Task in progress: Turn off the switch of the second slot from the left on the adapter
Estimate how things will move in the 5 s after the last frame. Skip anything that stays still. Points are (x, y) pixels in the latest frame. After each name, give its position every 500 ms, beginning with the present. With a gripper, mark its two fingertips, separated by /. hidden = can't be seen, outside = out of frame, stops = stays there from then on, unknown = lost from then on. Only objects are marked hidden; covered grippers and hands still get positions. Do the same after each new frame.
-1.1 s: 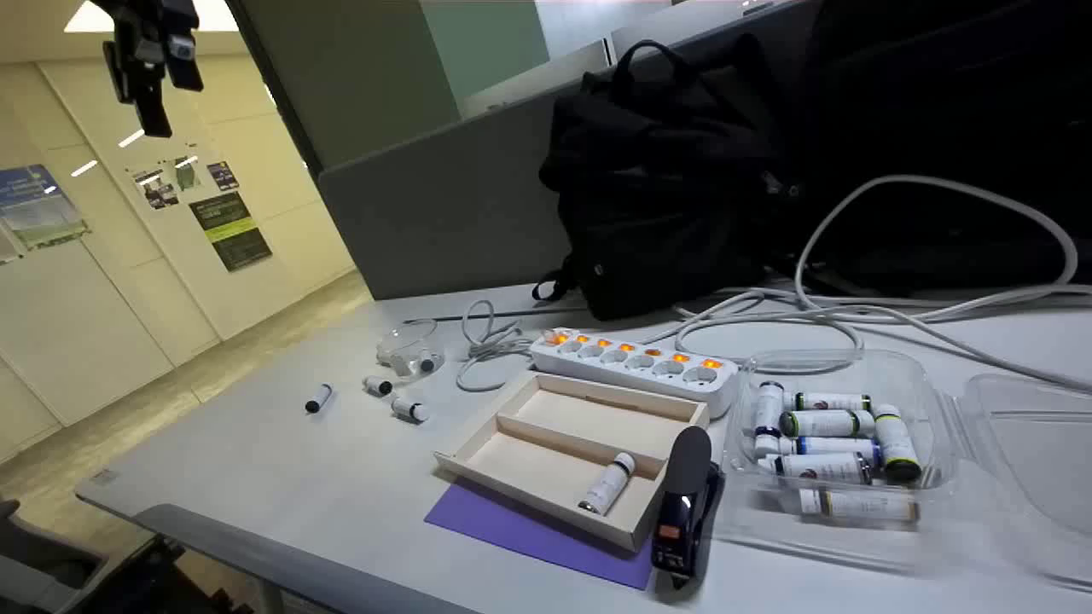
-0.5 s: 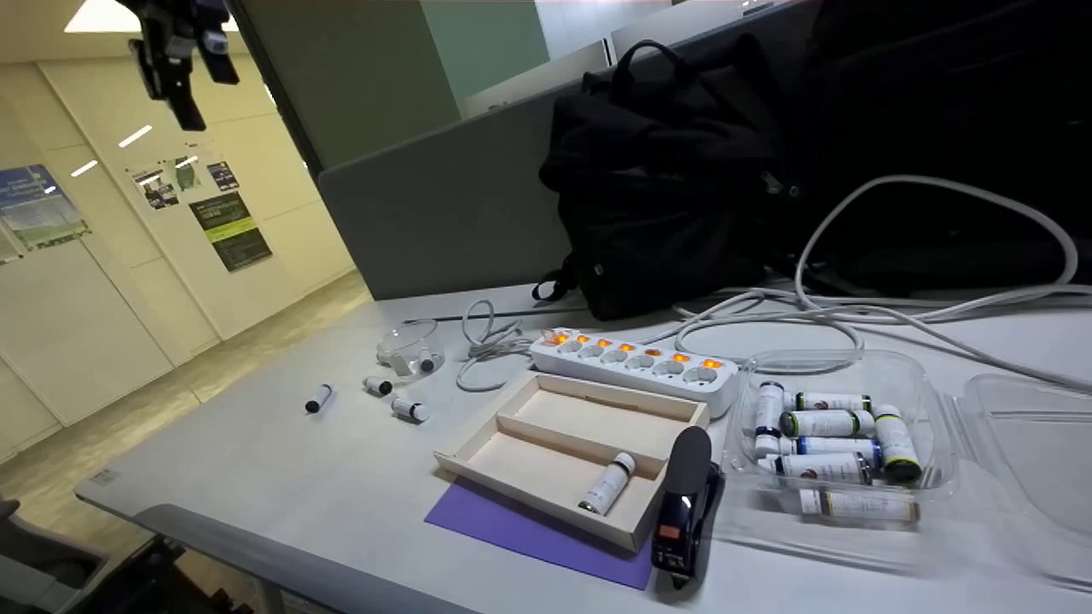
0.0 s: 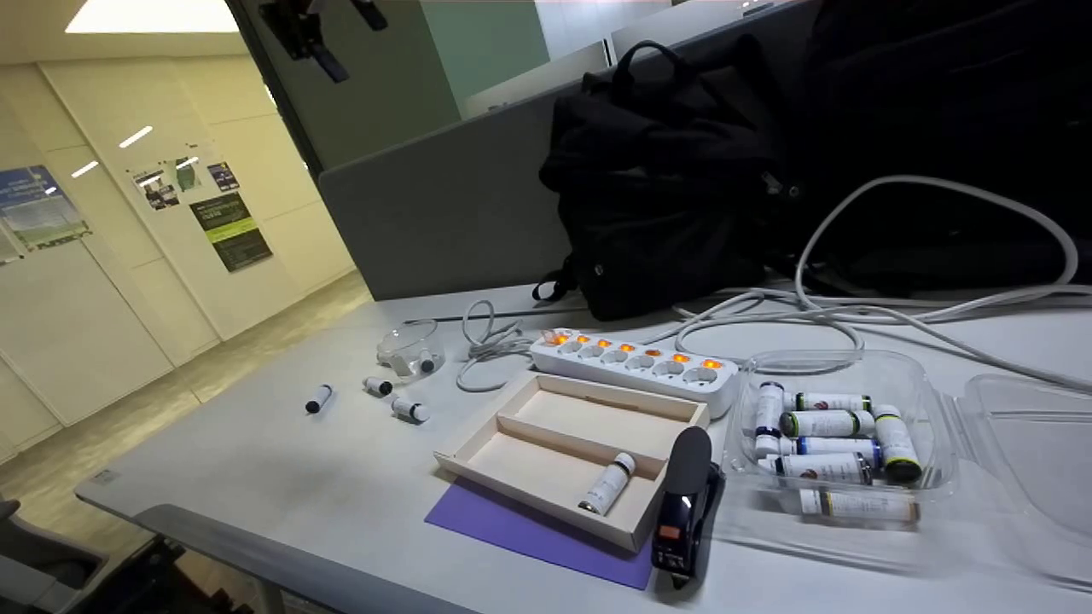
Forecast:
black robot gripper: (340, 80)/(379, 27) (442, 83)/(500, 56) (441, 87)/(503, 61) (453, 105)/(510, 86) (497, 187)/(538, 186) (539, 279)/(552, 280) (572, 312)/(577, 312) (587, 326)/(592, 326) (592, 334)/(598, 334) (597, 342)/(604, 342) (600, 344)/(607, 344)

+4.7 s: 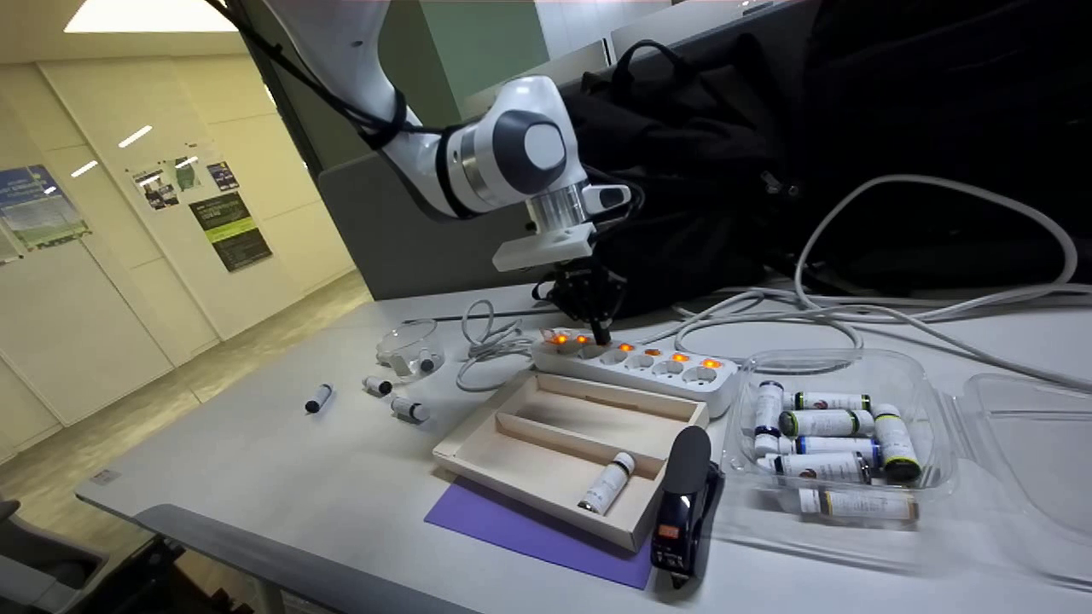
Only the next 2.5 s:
black robot gripper: (599, 345)/(606, 345) (600, 343)/(607, 343) (601, 342)/(608, 342) (600, 342)/(607, 342) (592, 343)/(599, 343) (590, 290)/(596, 289)

